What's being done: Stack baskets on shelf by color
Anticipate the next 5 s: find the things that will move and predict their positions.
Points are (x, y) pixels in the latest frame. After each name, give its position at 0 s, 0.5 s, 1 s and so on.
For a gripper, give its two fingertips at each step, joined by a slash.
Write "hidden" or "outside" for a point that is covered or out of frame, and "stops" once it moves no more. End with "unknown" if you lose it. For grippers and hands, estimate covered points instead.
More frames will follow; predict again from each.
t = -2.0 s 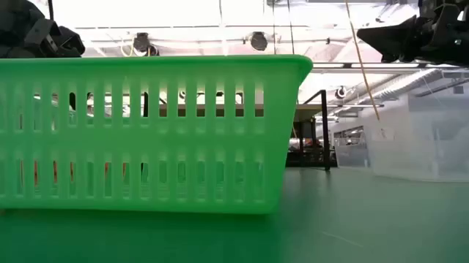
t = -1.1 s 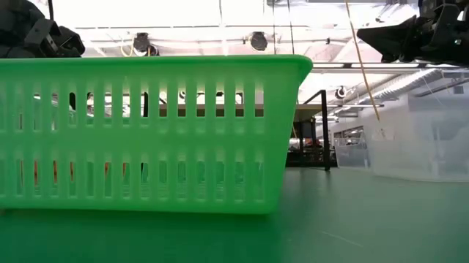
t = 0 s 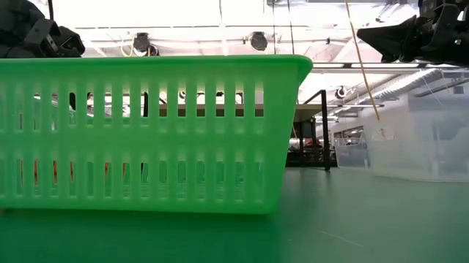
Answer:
small red slotted basket: (99, 162) (99, 162) (99, 162) (99, 162) (99, 162) (99, 162) (99, 162) (99, 162) (93, 140) (141, 64) (184, 51)
robot's left gripper: (117, 84)/(116, 82) (118, 81)/(117, 79) (123, 44)/(122, 41) (121, 88)/(122, 86) (112, 119)/(114, 121) (109, 134)/(109, 139) (110, 143)/(112, 146) (106, 151)/(106, 153) (113, 134)/(113, 134) (161, 49)/(161, 49) (191, 58)/(190, 59)
robot's right gripper: (362, 39)/(362, 39) (360, 42)/(360, 42) (352, 58)/(352, 59) (353, 38)/(350, 43) (351, 41)/(348, 46) (350, 39)/(347, 43) (347, 46)/(345, 49) (347, 42)/(345, 45) (348, 40)/(345, 42) (348, 37)/(346, 40) (349, 33)/(347, 36)

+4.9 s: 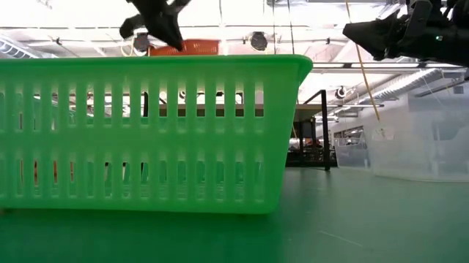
small red slotted basket: (184, 51) hidden (183, 84) (192, 94) (192, 94) (192, 94) (192, 94) (188, 91) (184, 90) stops
robot's left gripper: (186, 51)/(184, 52) (194, 70)/(192, 71) (187, 77)/(186, 77) (186, 87)/(183, 88) (187, 71)/(185, 72) (211, 63)/(219, 58) (208, 94)/(216, 92) (196, 89)/(196, 89) (173, 85)/(173, 85) (175, 89)/(174, 89) (148, 66)/(143, 65)

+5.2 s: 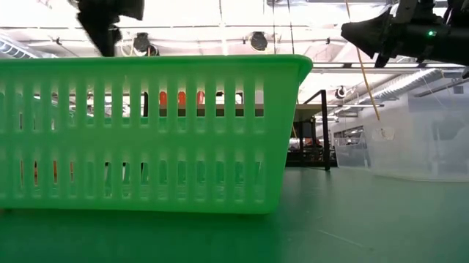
small red slotted basket: (50, 165) (50, 165) (50, 165) (74, 164) (93, 163) (91, 163) (86, 162) (81, 151) (99, 93) (150, 23) (185, 35)
robot's left gripper: (112, 70)/(107, 64) (31, 112)/(20, 109) (28, 143)/(18, 140) (139, 126)/(140, 124) (108, 121)/(98, 117) (58, 130)/(41, 130) (57, 137)/(39, 139) (49, 147)/(45, 148) (75, 64)/(74, 63) outside (184, 30)/(184, 30)

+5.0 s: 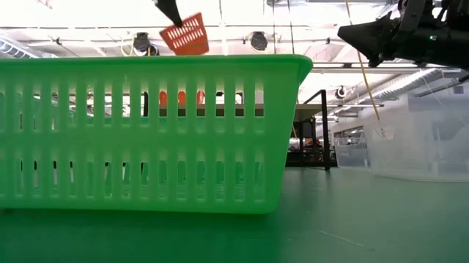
small red slotted basket: (185, 35) (187, 69) (184, 73) hidden hidden hidden hidden hidden hidden hidden hidden
robot's left gripper: (184, 30)/(184, 30) (185, 62)/(185, 63) (180, 64)/(180, 64) (180, 64)/(180, 65) (170, 57)/(170, 62) (98, 57)/(115, 49) outside/(29, 100) outside outside outside outside
robot's right gripper: (343, 35)/(342, 37) (341, 42)/(340, 44) (341, 40)/(340, 42) (342, 38)/(341, 40) (342, 35)/(342, 37) (339, 49)/(339, 51) (342, 34)/(341, 36) (346, 21)/(346, 22) (349, 8)/(350, 8) (345, 10)/(345, 10) (345, 8)/(346, 9)

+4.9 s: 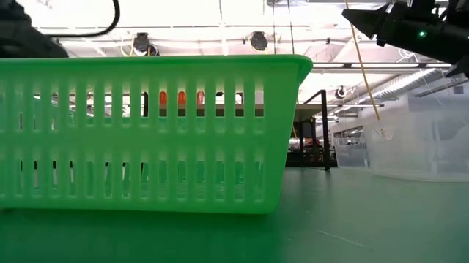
small red slotted basket: hidden (4, 73) (44, 70) (103, 66) (163, 62) (185, 63) (184, 65) (183, 68) (185, 71) hidden hidden
robot's left gripper: outside outside (53, 8)/(53, 7) (163, 23)/(163, 23) (196, 50)/(196, 50) (194, 64)/(194, 64) (189, 65)/(189, 65) (189, 65)/(189, 65) (190, 63)/(190, 64) (184, 64)/(185, 65) (183, 63)/(184, 64)
robot's right gripper: (345, 8)/(346, 9) (345, 8)/(345, 9) (340, 18)/(340, 19) (339, 20)/(340, 21) stops

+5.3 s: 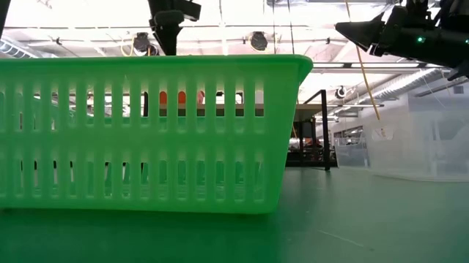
robot's left gripper: (174, 62)/(175, 63) (167, 68)/(170, 68) (165, 78)/(165, 79) (157, 70)/(157, 70) (164, 69)/(164, 69) (163, 68)/(162, 70) (176, 59)/(178, 61) (198, 64)/(199, 61) (198, 96)/(197, 93) (197, 114)/(199, 110) (173, 136)/(163, 141)
robot's right gripper: (339, 22)/(339, 23) (339, 22)/(339, 23) (339, 21)/(339, 22) (338, 23)/(338, 24) (339, 22)/(339, 23) (339, 22)/(339, 23) (338, 24)/(338, 26) (334, 35)/(334, 37) (318, 42)/(318, 44) (286, 53)/(287, 55) (286, 61)/(287, 63)

